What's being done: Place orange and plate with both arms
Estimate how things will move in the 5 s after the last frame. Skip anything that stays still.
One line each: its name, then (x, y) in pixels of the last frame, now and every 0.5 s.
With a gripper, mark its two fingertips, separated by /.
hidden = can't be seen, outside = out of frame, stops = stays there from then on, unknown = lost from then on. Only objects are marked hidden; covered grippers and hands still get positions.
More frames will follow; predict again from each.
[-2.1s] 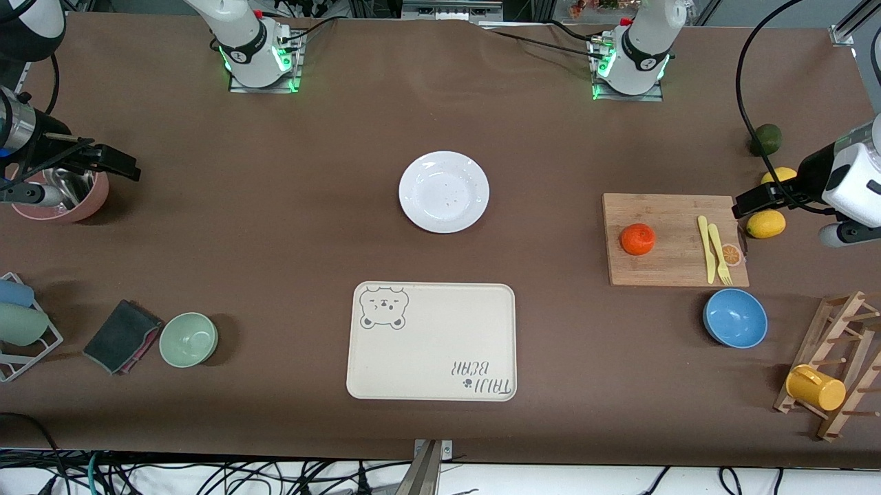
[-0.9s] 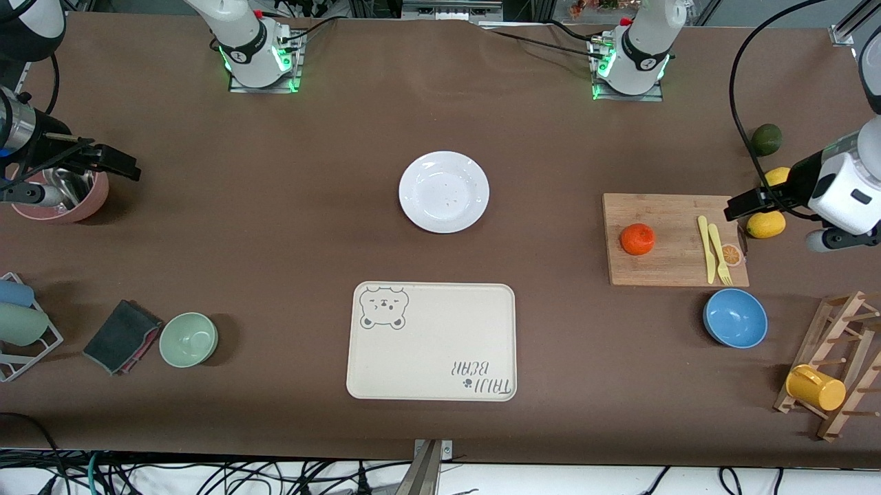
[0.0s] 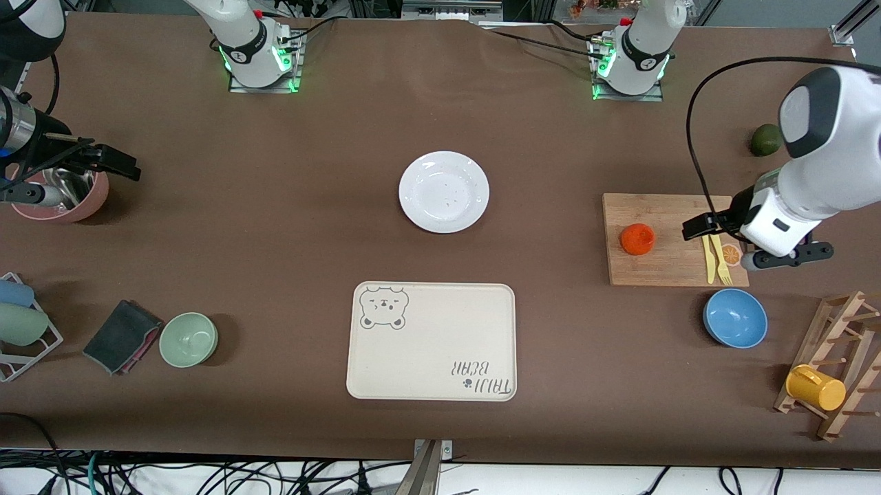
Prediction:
orange: (637, 239) (637, 239) (637, 239) (635, 239) (632, 239) (594, 221) (532, 196) hidden hidden hidden (449, 190)
robot's left gripper: (685, 235)/(728, 228) (656, 245)/(694, 239) (631, 245)/(666, 237) (622, 248)/(655, 240) (623, 248)/(646, 242) (601, 230)/(627, 225) (522, 198)/(549, 195) (447, 180)/(473, 179) (438, 192)/(463, 189) (432, 194)/(464, 189) (456, 227)/(491, 219)

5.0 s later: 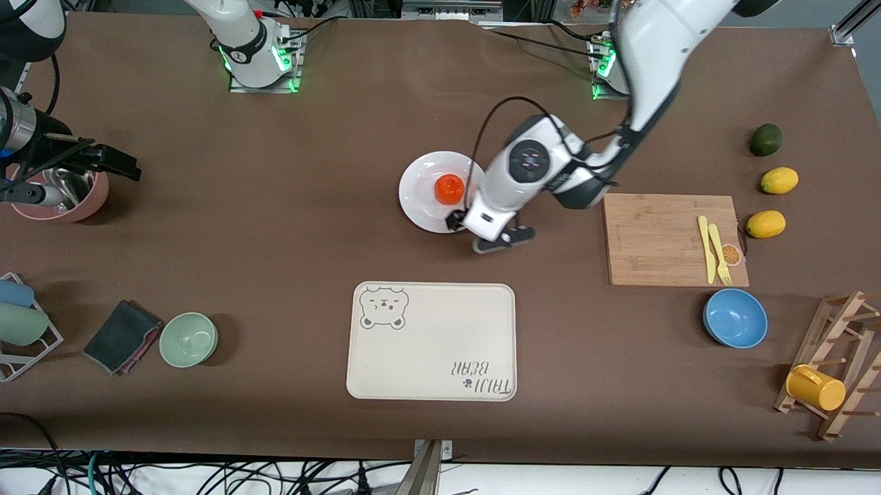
orange: (449, 190) (449, 190) (449, 190) (449, 190) (449, 190) (449, 190) (449, 190) (452, 191) (452, 208) (443, 263) (439, 304)
white plate: (443, 191) (443, 191) (443, 191) (443, 191) (443, 191) (443, 191) (443, 191) (446, 193) (446, 210) (437, 264) (432, 304)
robot's left gripper: (452, 223)/(487, 216) (588, 248)/(631, 239) (647, 230)/(696, 218) (724, 194)/(777, 184) (722, 190)/(774, 180) (715, 192)/(763, 182) (709, 195)/(759, 185) (714, 191)/(766, 180) (745, 189)/(796, 179) (739, 188)/(791, 178) (738, 187)/(790, 178)
robot's right gripper: (87, 170)/(136, 175) (89, 170)/(138, 176) (187, 187)/(229, 185) (288, 198)/(320, 197) (359, 181)/(383, 183) (385, 181)/(402, 182) (396, 185)/(414, 185) (410, 193)/(419, 191) (414, 199)/(416, 199) (404, 245)/(405, 245) (392, 311)/(393, 312)

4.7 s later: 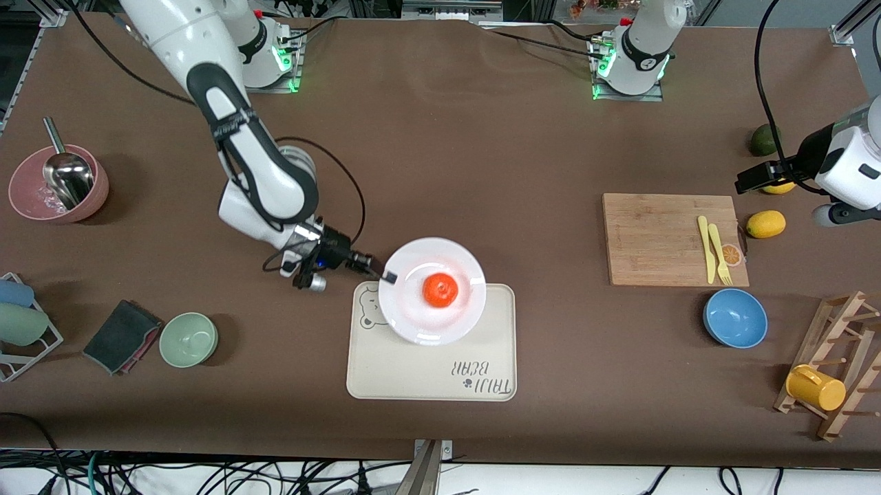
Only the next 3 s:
orange: (439, 290) (439, 317) (438, 339) (433, 338) stops
white plate: (432, 290) (432, 318) (431, 341) (426, 340) stops
robot's right gripper: (393, 279)/(394, 279) (396, 324)/(397, 324) (381, 330)/(394, 327) (310, 309)/(337, 292) (239, 267)/(271, 252) (185, 228)/(229, 219) (122, 172)/(176, 166)

